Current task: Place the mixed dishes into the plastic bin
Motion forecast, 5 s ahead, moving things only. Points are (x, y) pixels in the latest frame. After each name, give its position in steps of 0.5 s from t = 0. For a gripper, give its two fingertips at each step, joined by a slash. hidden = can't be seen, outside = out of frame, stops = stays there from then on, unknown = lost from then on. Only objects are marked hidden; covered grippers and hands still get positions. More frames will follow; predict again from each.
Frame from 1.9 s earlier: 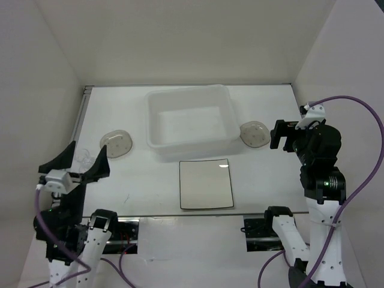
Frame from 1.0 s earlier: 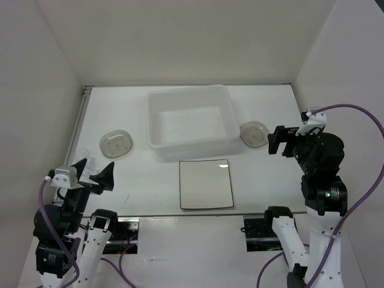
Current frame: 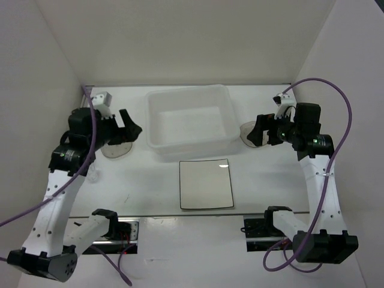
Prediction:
translucent white plastic bin: (193, 121) (193, 121) (193, 121) (193, 120) (193, 115) (193, 107) (192, 99) stops
robot's left gripper: (121, 131)/(141, 129) (141, 167)/(158, 164) (157, 187)/(175, 186) (158, 181)/(177, 179) (160, 164)/(179, 161) (160, 153)/(178, 150) (161, 141)/(179, 139) (154, 130)/(174, 127) (162, 182)/(179, 177) (177, 192)/(194, 187) (186, 195)/(200, 191)
robot's right gripper: (249, 136)/(267, 133) (251, 149)/(270, 143) (234, 163)/(246, 158) (231, 160)/(243, 154) (230, 156)/(243, 150) (222, 134)/(236, 129) (223, 122)/(237, 117) (239, 129)/(254, 123) (218, 165)/(230, 162) (219, 170)/(231, 167) (216, 172)/(223, 171)

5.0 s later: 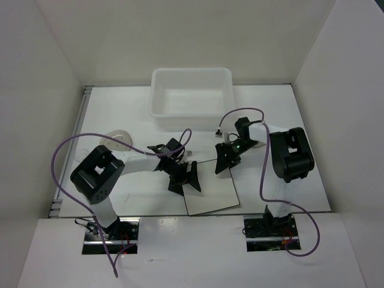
square white plate with dark rim: (209, 187) (209, 186) (209, 177) (213, 144) (209, 117) (204, 88) (195, 91) (195, 96) (194, 99) (193, 103) (191, 106)
robot's left gripper: (186, 195)/(200, 191) (186, 193)/(200, 189) (177, 172)/(193, 169) (147, 165)/(160, 163) (155, 154)/(174, 154) (147, 140)/(167, 140) (143, 133)/(163, 133) (140, 129)/(159, 129) (139, 129)/(158, 129) (139, 128)/(158, 128) (133, 124)/(152, 122)
robot's right gripper: (215, 173)/(222, 171) (216, 172)/(216, 172) (216, 163)/(217, 162) (225, 126)/(226, 124) (221, 89)/(221, 89) (218, 64)/(218, 64) (203, 68)/(203, 68) (204, 76)/(204, 76) (204, 82)/(204, 82) (205, 88)/(211, 87) (204, 74)/(217, 72)

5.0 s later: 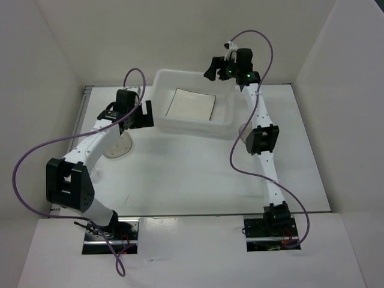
small smoky glass dish: (116, 144) (116, 144) (116, 144) (116, 144) (115, 144) (116, 144) (128, 141) (134, 139) (134, 139) (134, 138) (141, 134)
robot's left gripper: (133, 124)/(152, 122) (117, 122)/(133, 112) (104, 139)/(119, 126) (99, 147)/(113, 135) (102, 149)/(116, 138) (106, 147)/(120, 136) (122, 138)/(134, 129) (118, 130)/(132, 121) (111, 136)/(127, 130) (118, 134)/(131, 129) (128, 135)/(128, 135)
robot's right gripper: (204, 74)/(217, 72) (224, 34)/(243, 29) (221, 50)/(239, 46) (220, 51)/(238, 46) (217, 49)/(236, 43) (219, 48)/(238, 42) (221, 47)/(242, 41) (224, 46)/(246, 40) (224, 47)/(245, 41) stops

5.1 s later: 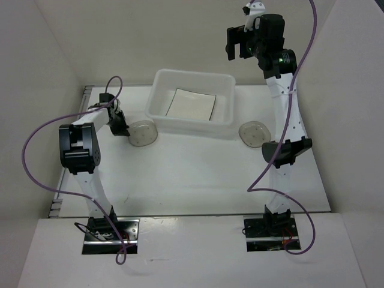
small smoky glass dish: (142, 133) (134, 126) (126, 113) (128, 94) (166, 84) (195, 90) (192, 106) stops
robot's left gripper: (129, 135)/(129, 135) (119, 128)/(119, 128) (108, 117)/(108, 117) (110, 94)/(110, 94) (155, 87)/(155, 87) (184, 89)/(184, 89) (179, 107)/(179, 107) (171, 108)/(179, 104) (144, 76)/(156, 71) (136, 108)/(148, 105) (118, 119)/(131, 114)
robot's right gripper: (226, 48)/(248, 42) (227, 48)/(248, 41) (229, 44)/(251, 37) (231, 44)/(254, 37) (232, 45)/(255, 38) (234, 50)/(258, 42) (239, 49)/(264, 41) (238, 63)/(261, 56) (261, 112)/(280, 114) (257, 128)/(274, 129) (256, 134)/(273, 136)

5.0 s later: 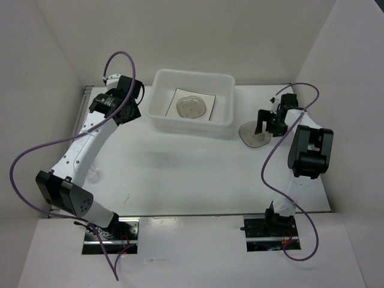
small smoky glass dish: (255, 134) (248, 134) (251, 135) (257, 125) (252, 101) (233, 88) (209, 80) (187, 89) (193, 100) (190, 105) (190, 106)
robot's left gripper: (118, 119)/(131, 114) (118, 123)/(131, 118) (120, 122)/(132, 118) (121, 123)/(133, 119) (120, 124)/(132, 119) (116, 125)/(128, 120) (108, 130)/(120, 124) (109, 130)/(121, 124) (110, 132)/(122, 126) (108, 131)/(120, 126) (92, 121)/(106, 113)
robot's right gripper: (256, 134)/(273, 136) (257, 137)/(265, 138) (265, 138)/(265, 138) (273, 133)/(273, 133) (269, 112)/(269, 112) (238, 84)/(238, 84) (224, 78)/(224, 78) (203, 86)/(203, 86) (205, 98)/(205, 98) (202, 104)/(206, 103) (212, 81)/(223, 79)

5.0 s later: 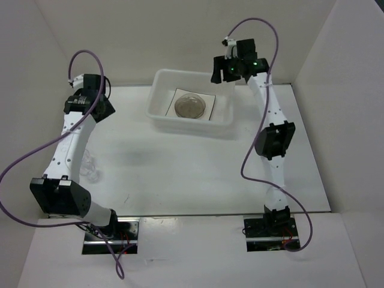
small clear cup: (84, 158) (84, 158) (84, 158) (84, 157) (83, 155) (77, 145) (102, 82) (163, 88) (174, 101) (183, 113) (188, 107)
robot's left gripper: (92, 121)/(106, 113) (77, 154)/(90, 141) (74, 164)/(85, 149) (66, 171)/(74, 157) (72, 170)/(78, 160) (71, 154)/(71, 154) (96, 69)/(96, 69) (159, 94)/(159, 94) (172, 99)/(172, 99) (171, 120)/(171, 120) (178, 107)/(178, 107)
robot's right gripper: (212, 81)/(224, 79) (217, 70)/(226, 67) (215, 77)/(226, 74) (215, 81)/(227, 77) (215, 81)/(228, 77) (215, 81)/(229, 77) (221, 77)/(236, 72) (234, 69)/(252, 62) (237, 68)/(256, 61) (235, 79)/(252, 72) (237, 79)/(254, 72)

